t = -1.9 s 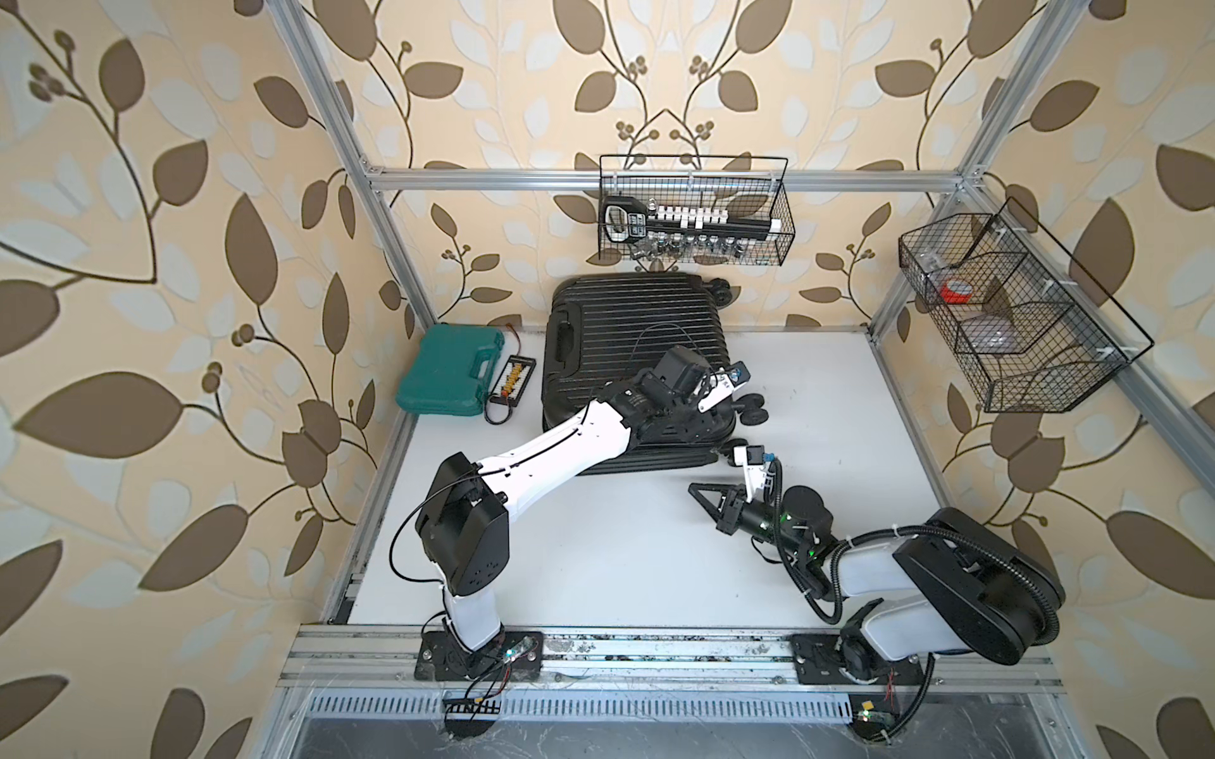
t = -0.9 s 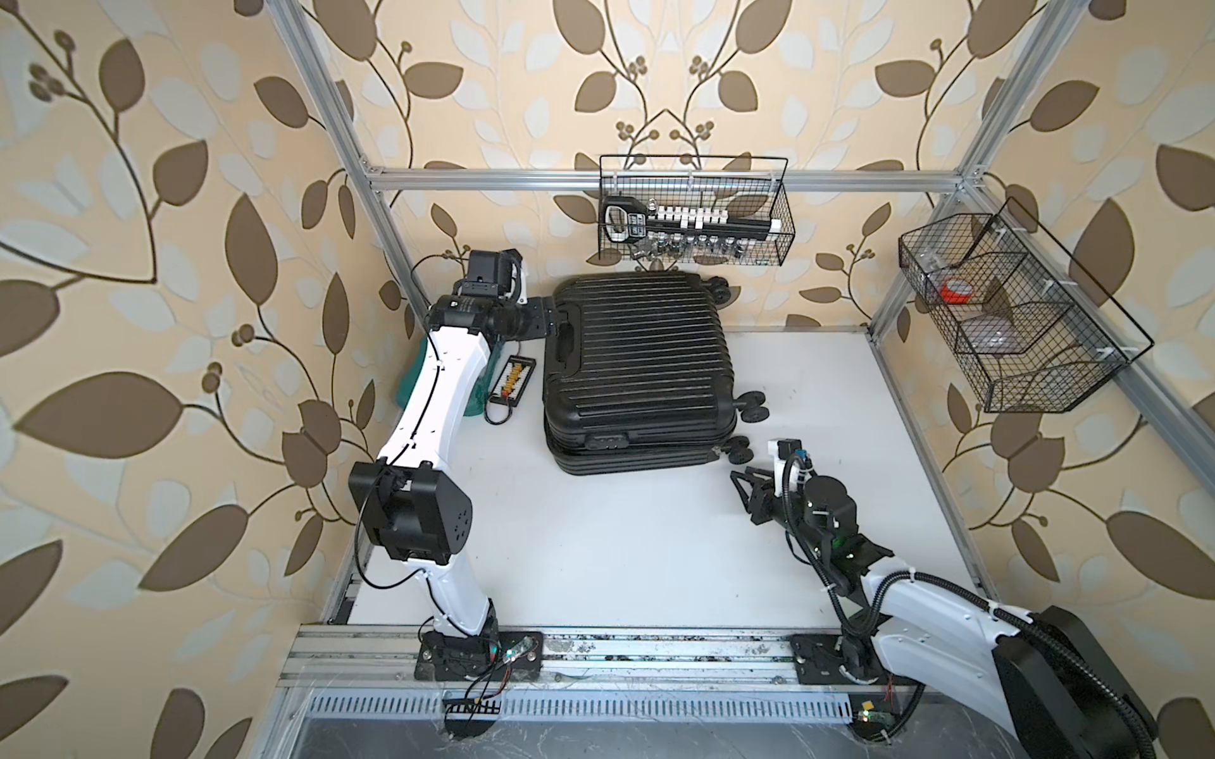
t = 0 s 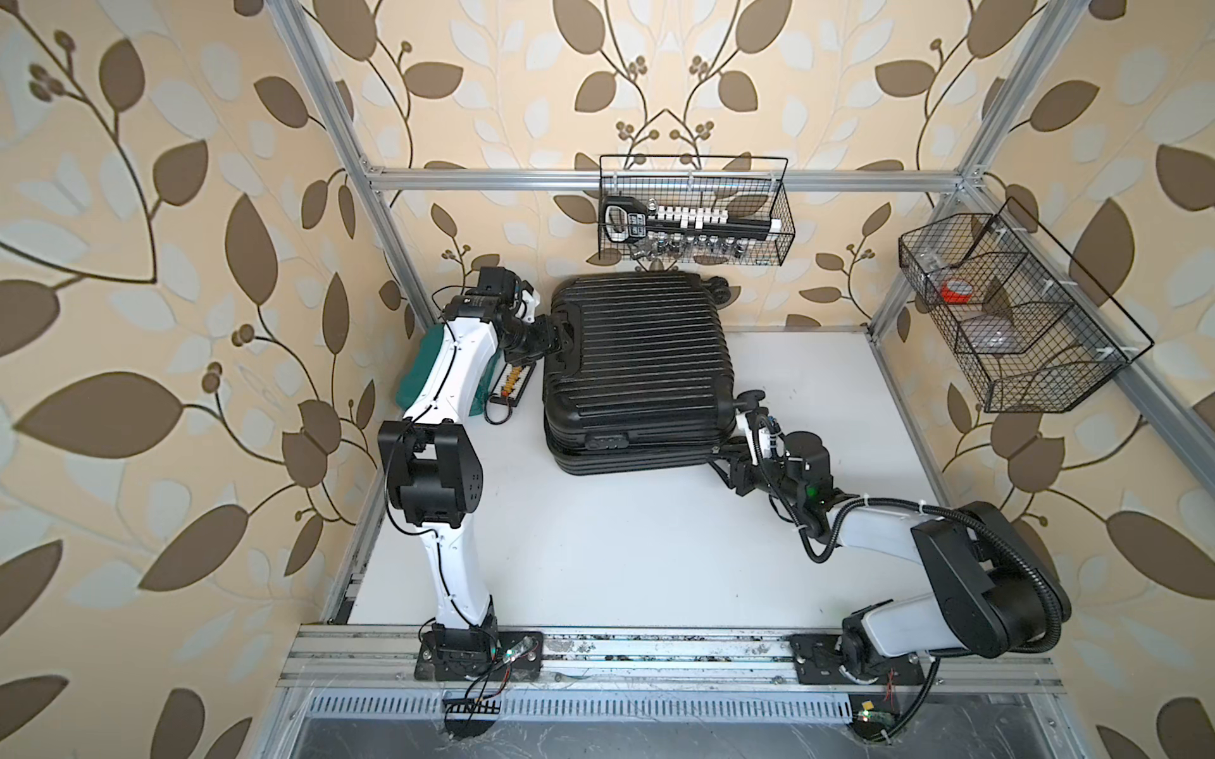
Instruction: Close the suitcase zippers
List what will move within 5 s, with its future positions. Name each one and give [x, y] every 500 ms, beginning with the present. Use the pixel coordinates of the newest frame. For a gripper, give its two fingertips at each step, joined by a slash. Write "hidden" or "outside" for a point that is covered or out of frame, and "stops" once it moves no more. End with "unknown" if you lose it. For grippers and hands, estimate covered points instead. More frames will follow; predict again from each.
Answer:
black hard-shell suitcase: [642, 372] [642, 372] [642, 372] [642, 372] [650, 378] [668, 386] [680, 389] [689, 390] stops
robot's left gripper: [542, 354]/[570, 344] [546, 357]/[571, 347] [548, 357]/[572, 348] [550, 360]/[569, 352] [554, 363]/[566, 359] [569, 386]/[582, 380] [593, 406]/[605, 397] [573, 392]/[611, 365] [604, 351]/[631, 364] [608, 367]/[622, 394] [622, 381]/[619, 414]
robot's right gripper: [707, 457]/[720, 450] [705, 459]/[713, 454] [709, 455]/[709, 455] [710, 455]/[710, 454] [713, 455]/[714, 454] [694, 475]/[695, 474] [649, 504]/[650, 504] [661, 503]/[662, 503] [707, 491]/[708, 491] stops

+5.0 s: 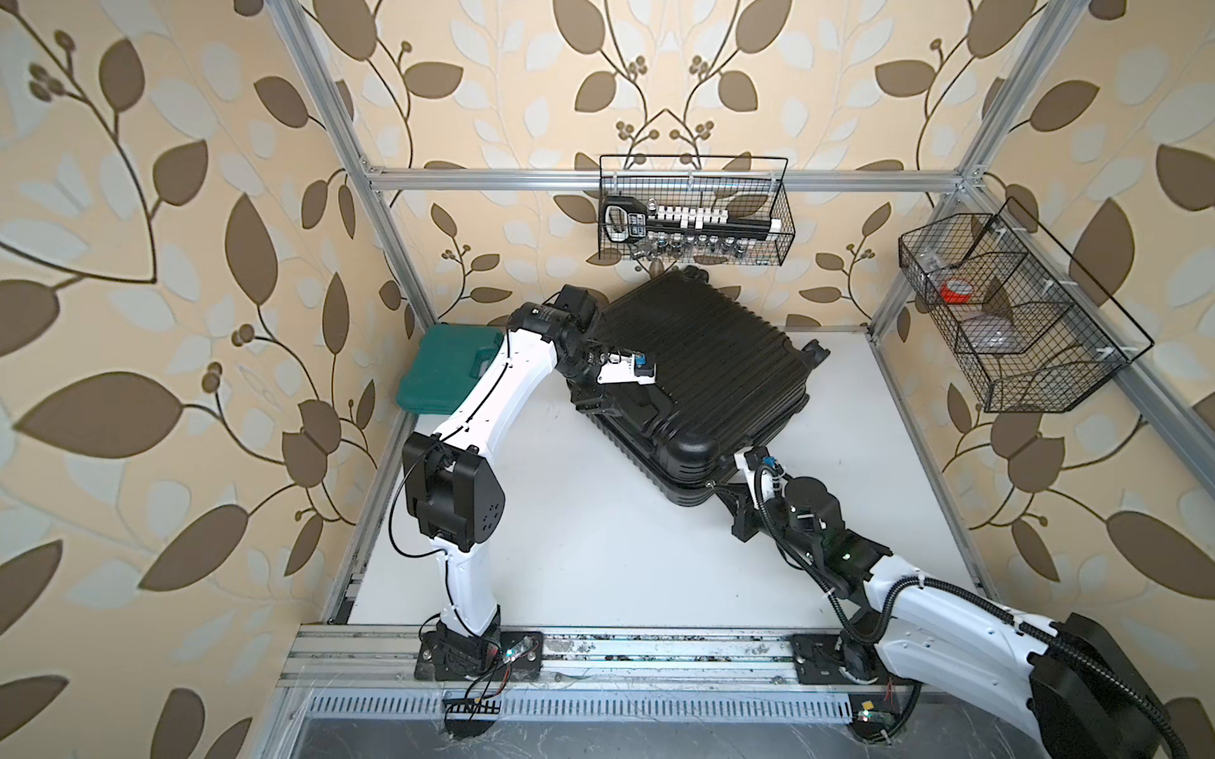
robot's left gripper: [622, 381]/[619, 414] [630, 393]/[623, 414] [633, 395]/[626, 415] [649, 405]/[645, 424] [669, 416]/[670, 436] [698, 422]/[706, 431] [702, 408]/[712, 419] [657, 426]/[670, 457] [674, 427]/[680, 453] [694, 433]/[698, 448] [719, 428]/[726, 440]
robot's right gripper: [716, 488]/[717, 488] [717, 488]/[717, 487] [717, 489]/[718, 489] [711, 505]/[712, 505] [712, 496]/[713, 496] [706, 489]/[707, 489] [696, 493]/[697, 493] [707, 486]/[708, 486] [707, 487]/[708, 487] [703, 488]/[704, 487] [687, 497]/[687, 496]

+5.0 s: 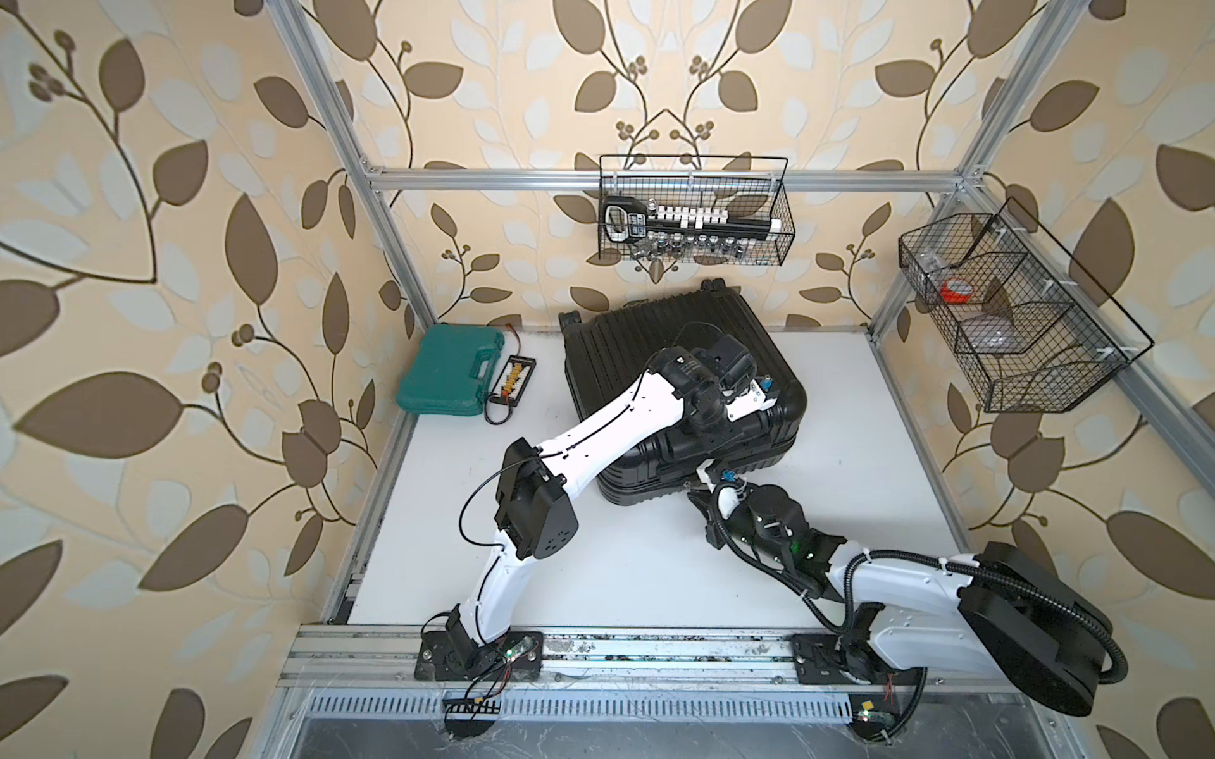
black hard-shell suitcase: [681, 393] [681, 394] [681, 395] [681, 395] [681, 395] [683, 395] [674, 393] [656, 387] stops
robot's left gripper: [719, 428]/[726, 440] [737, 415]/[746, 424] [746, 401]/[771, 424] [695, 331]/[731, 352] [539, 300]/[570, 297] [562, 329]/[584, 329] [557, 352]/[572, 353] [536, 393]/[553, 391] [530, 399]/[566, 407] [550, 388]/[585, 402] [552, 387]/[587, 403]
robot's right gripper: [687, 497]/[687, 496] [652, 512]/[653, 511] [647, 513]/[647, 512] [643, 519]/[644, 518] [644, 519]/[645, 518] [647, 517]/[648, 516] [673, 516]/[674, 515] [716, 492]/[717, 491] [732, 482]/[733, 481] [731, 479]/[748, 475] [725, 481]/[737, 477]

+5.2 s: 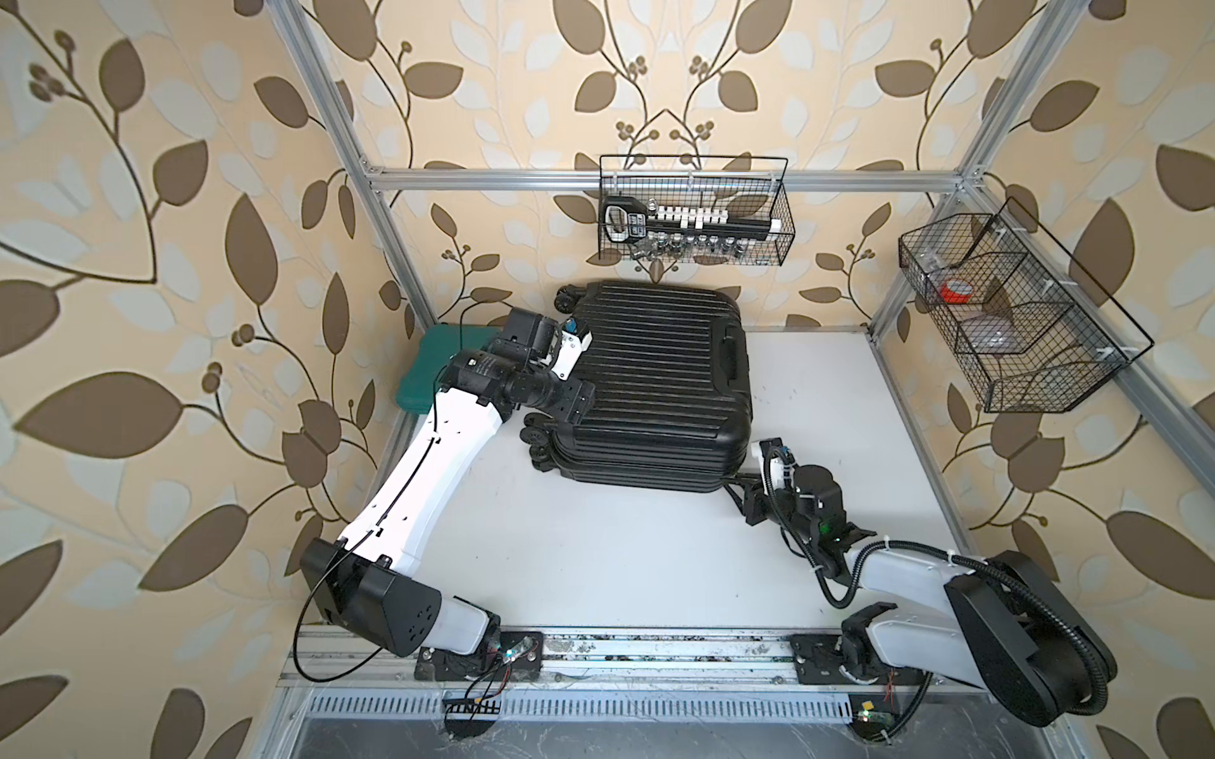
black hard-shell suitcase: [651, 385] [649, 383] [647, 381] [650, 378] [652, 379] [651, 379] [651, 379] [666, 381] [704, 385] stops
robot's left gripper: [556, 387]/[591, 403] [622, 406]/[644, 444] [676, 403]/[686, 444] [688, 400]/[697, 435] [699, 401]/[711, 435] [600, 342]/[638, 355] [528, 396]/[552, 394] [555, 418]/[573, 415] [610, 440]/[628, 439] [613, 446]/[636, 445] [595, 423]/[634, 438]
robot's right gripper: [724, 481]/[734, 477] [724, 477]/[725, 477] [726, 477]/[726, 477] [727, 477]/[728, 477] [715, 479]/[715, 479] [707, 483]/[708, 483] [707, 483]/[708, 483] [705, 481]/[706, 481] [677, 494]/[678, 494] [653, 500]/[653, 499] [662, 498]/[663, 498]

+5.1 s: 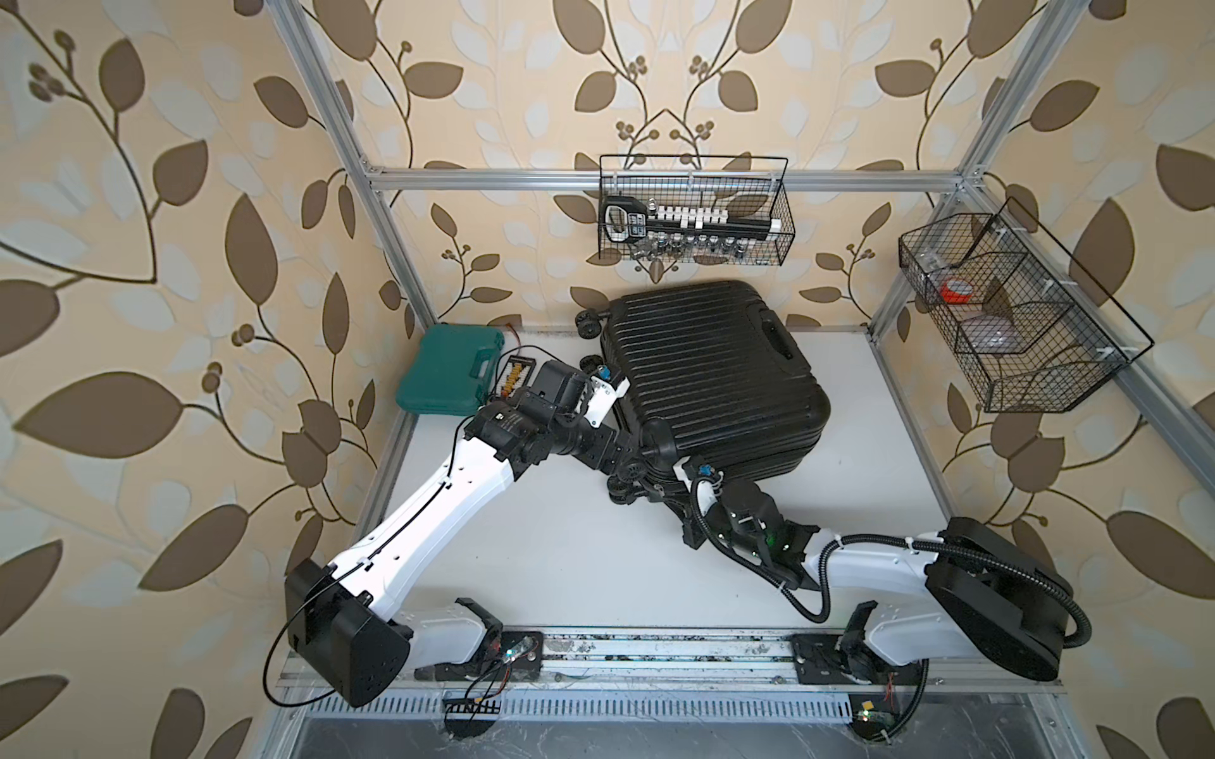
robot's left gripper: [599, 428]/[635, 450] [612, 439]/[632, 474] [632, 456]/[640, 475] [641, 457]/[652, 474] [645, 460]/[656, 477] [642, 434]/[669, 477] [496, 395]/[550, 389] [457, 448]/[505, 433] [482, 441]/[527, 435] [491, 446]/[535, 443] [489, 446]/[533, 443]
robot's right gripper: [665, 498]/[666, 498] [665, 499]/[665, 498] [663, 500]/[664, 499] [662, 497]/[663, 497] [657, 496]/[658, 496] [688, 499]/[706, 491] [775, 469]/[807, 477] [829, 445]/[863, 464] [813, 439]/[852, 448] [806, 434]/[847, 441] [798, 432]/[845, 438]

